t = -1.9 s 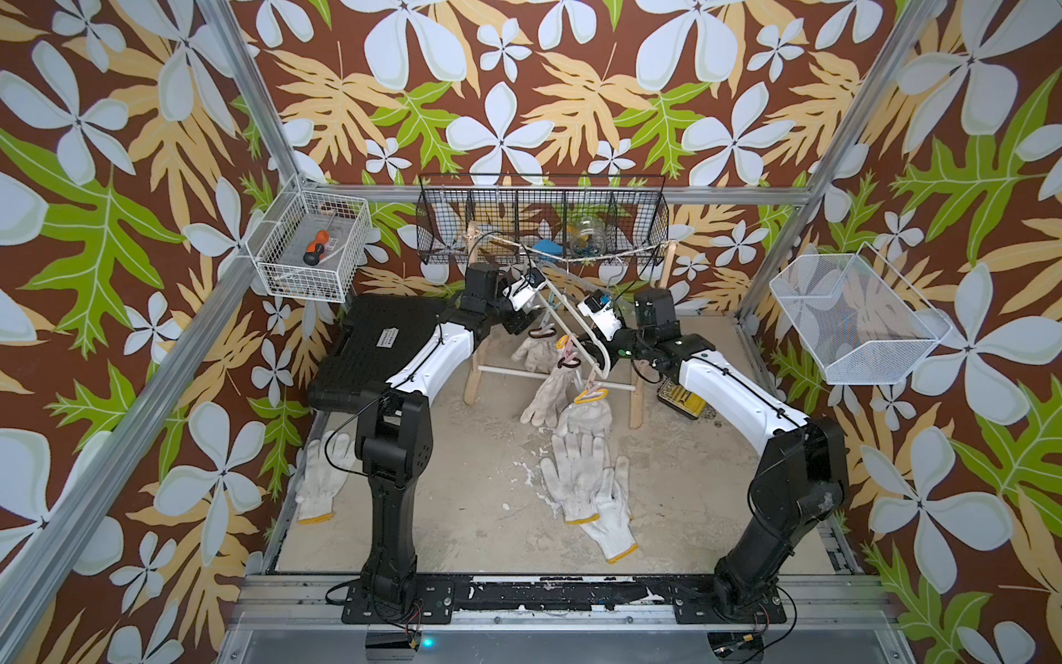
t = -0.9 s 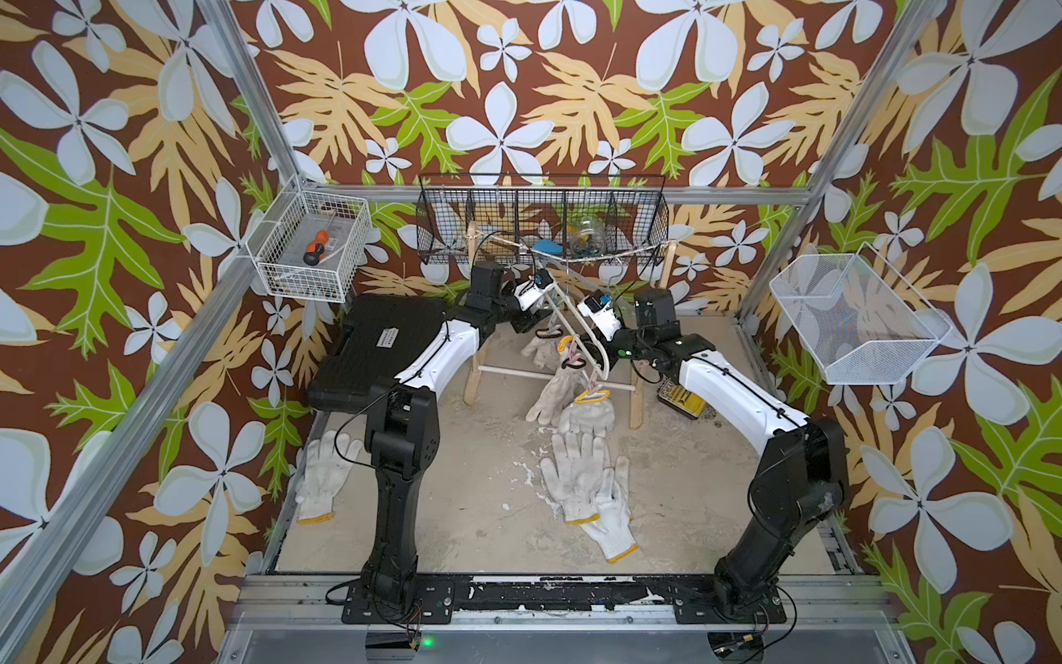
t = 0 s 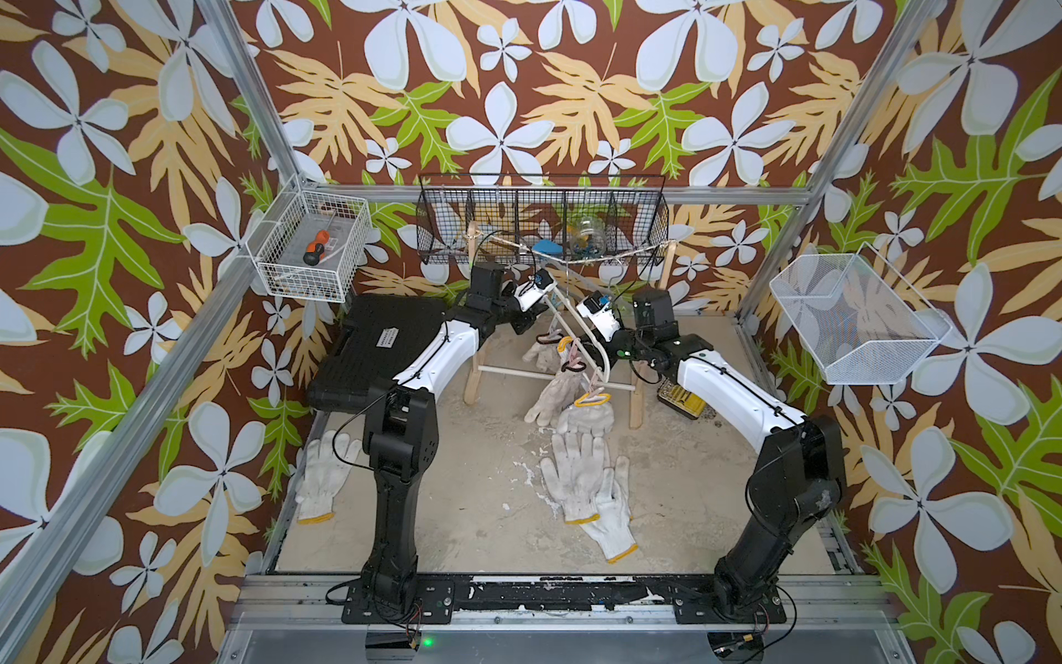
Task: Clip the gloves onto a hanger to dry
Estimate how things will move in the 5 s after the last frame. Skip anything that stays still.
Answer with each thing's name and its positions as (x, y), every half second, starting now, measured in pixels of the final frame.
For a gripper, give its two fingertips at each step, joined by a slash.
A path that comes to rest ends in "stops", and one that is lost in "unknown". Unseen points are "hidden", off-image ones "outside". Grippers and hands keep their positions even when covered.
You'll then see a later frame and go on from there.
grey clip hanger: (599, 307) (604, 305) (615, 303) (619, 303) (622, 304) (624, 304) (626, 304) (626, 304) (626, 306) (629, 308) (630, 314)
dirty glove with dark red cuff: (554, 393) (561, 395) (565, 399) (565, 400) (567, 401) (569, 402) (572, 401) (572, 400) (575, 403) (571, 407) (565, 410)
white glove with yellow cuff: (586, 420) (591, 420) (599, 423) (596, 427) (596, 429) (598, 429) (604, 425) (602, 424) (607, 425) (603, 431) (594, 440)
robot's right gripper: (573, 344)/(573, 343) (579, 336)/(580, 336) (575, 337)/(576, 337) (570, 332)/(571, 332) (566, 336)/(567, 335) (579, 325)/(580, 324) (569, 325)/(570, 325) (574, 334)/(574, 333) (578, 315)/(579, 315) (563, 341)/(564, 340) (558, 341)/(558, 341)

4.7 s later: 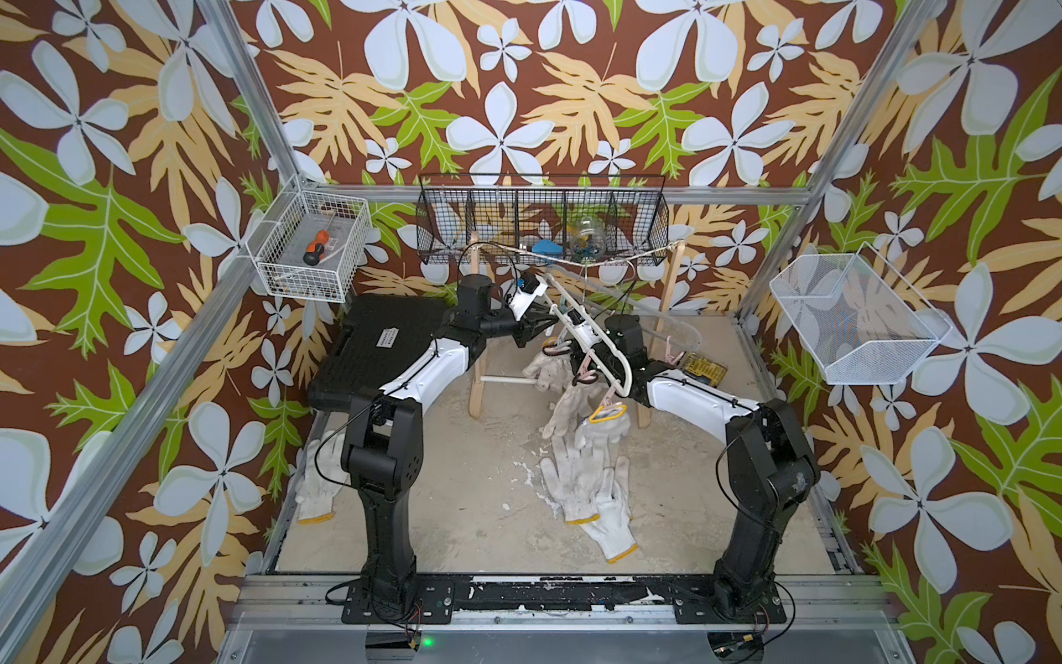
dirty glove with dark red cuff: (569, 408) (562, 411) (558, 413) (559, 413) (561, 411) (564, 413) (563, 411) (554, 390) stops
white glove with yellow cuff: (601, 433) (590, 444) (581, 451) (582, 450) (586, 447) (592, 446) (592, 444) (579, 434) stops
robot's left gripper: (554, 312)/(558, 319) (555, 315)/(559, 322) (555, 317)/(559, 323) (555, 319)/(560, 327) (551, 314)/(558, 327) (547, 311)/(559, 332) (534, 317)/(554, 345) (525, 323)/(547, 352) (507, 338)/(534, 366) (502, 358)/(529, 386) (503, 373)/(529, 403)
robot's right gripper: (561, 345)/(562, 344) (555, 339)/(556, 339) (555, 339)/(556, 338) (555, 341)/(556, 340) (554, 342)/(554, 341) (549, 341)/(558, 333) (562, 348)/(574, 337) (575, 348)/(589, 337) (603, 388)/(617, 379) (627, 432)/(640, 420) (610, 519)/(609, 496)

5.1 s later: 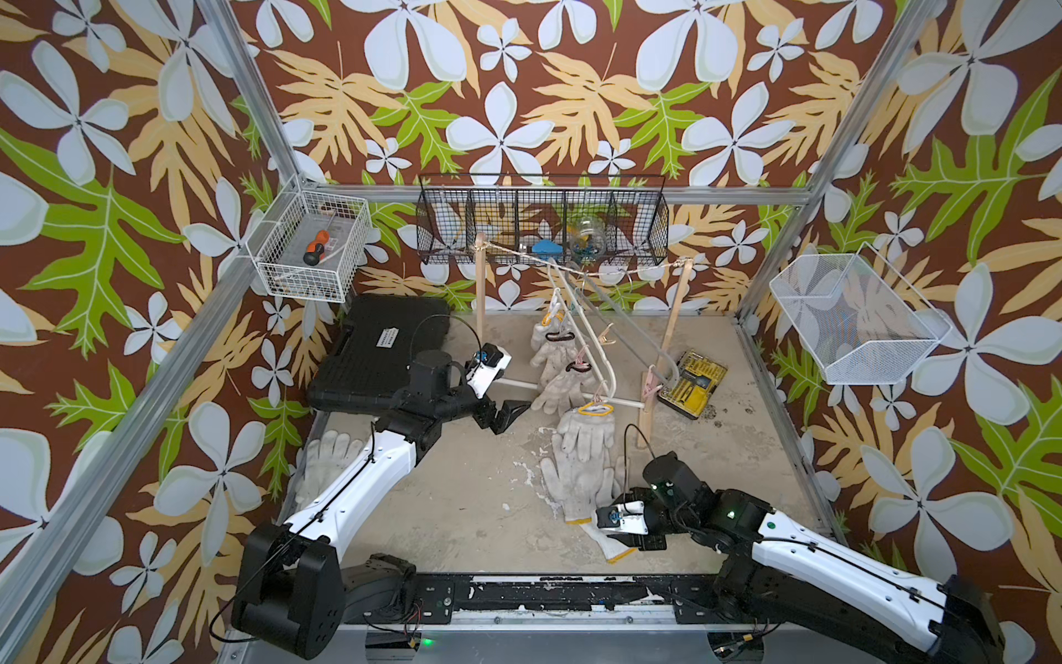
cream clip hanger: (581, 332) (579, 332) (581, 332) (580, 332) (581, 332) (581, 330) (582, 330) (579, 329) (571, 329) (560, 326) (551, 320)
dirty glove with dark cuff: (553, 352) (553, 352) (553, 352) (553, 352) (553, 352) (551, 350) (546, 349) (542, 347) (540, 339) (560, 339) (584, 345)
white glove with yellow cuff: (586, 432) (586, 432) (586, 432) (586, 432) (588, 432) (590, 432) (592, 432) (592, 432) (578, 433) (553, 430) (538, 421)
white glove with blue palm: (574, 478) (574, 478) (574, 478) (570, 475) (576, 464) (622, 441) (655, 431) (647, 428) (643, 428) (638, 428) (634, 427)
robot's left gripper: (504, 374)/(529, 404) (507, 380)/(532, 410) (509, 384)/(533, 415) (512, 386)/(536, 417) (535, 375)/(557, 411) (587, 398)/(602, 441) (594, 370)/(626, 390) (590, 361)/(629, 360) (576, 367)/(601, 367) (555, 359)/(567, 360) (533, 343)/(541, 344)
robot's right gripper: (609, 536)/(606, 513) (592, 524)/(589, 504) (598, 519)/(596, 505) (584, 511)/(584, 510) (602, 466)/(603, 465) (652, 425)/(653, 424) (674, 416)/(674, 416) (670, 414)/(671, 413) (666, 415)/(667, 414) stops

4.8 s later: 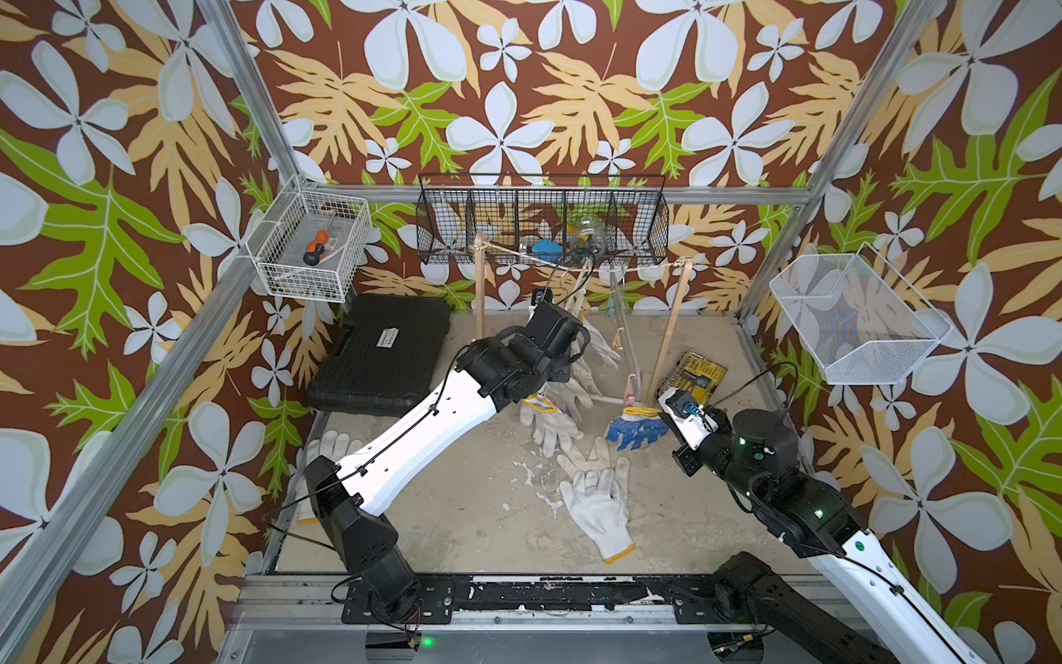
cream clip hanger: (559, 322) (542, 318) (525, 314) stops
grey clip hanger: (624, 334) (611, 325) (598, 316) (587, 309) (584, 316) (587, 326) (592, 330) stops
dirty glove with dark cuff: (594, 345) (573, 345) (551, 344) (541, 343) (555, 340) stops
dirty glove with dark red cuff: (571, 385) (552, 375) (534, 365) (524, 358) (534, 360) (530, 359) (528, 359) hidden hidden hidden hidden
white glove with yellow cuff: (549, 423) (526, 418) (503, 413) (486, 408) stops
white glove with blue palm: (636, 428) (633, 427) (630, 425) (626, 423) (618, 424) (612, 424) stops
robot's left gripper: (543, 352)/(552, 353) (511, 342)/(519, 343) (482, 335)/(491, 336) (478, 326)/(496, 325) (472, 312)/(501, 312) (542, 350)/(560, 356) (556, 375)/(575, 393) (580, 371)/(595, 403) (595, 368)/(605, 396) (601, 378)/(606, 395) (605, 383)/(607, 391)
robot's right gripper: (661, 414)/(662, 413) (657, 413)/(657, 412) (653, 409)/(653, 408) (651, 408)/(652, 408) (642, 408)/(642, 408) (631, 407)/(632, 406) stops

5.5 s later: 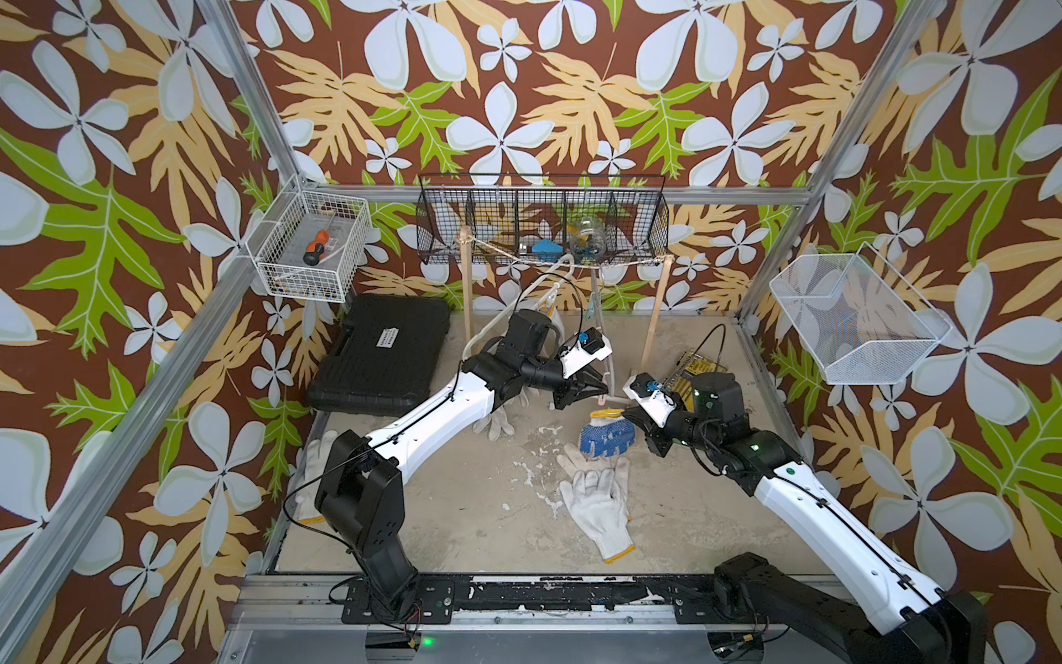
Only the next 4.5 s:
robot's left gripper: (607, 384)/(609, 390) (607, 385)/(609, 391) (605, 383)/(609, 397) (603, 378)/(609, 401) (582, 381)/(593, 413) (568, 388)/(582, 423) (564, 393)/(579, 427) stops
robot's right gripper: (624, 414)/(625, 413) (618, 400)/(618, 400) (616, 403)/(616, 402) (613, 407)/(619, 399) (631, 465)/(641, 441) (638, 563)/(627, 533) (638, 557)/(627, 535) (629, 552)/(623, 539) (616, 538)/(616, 536) (613, 531)/(613, 530)

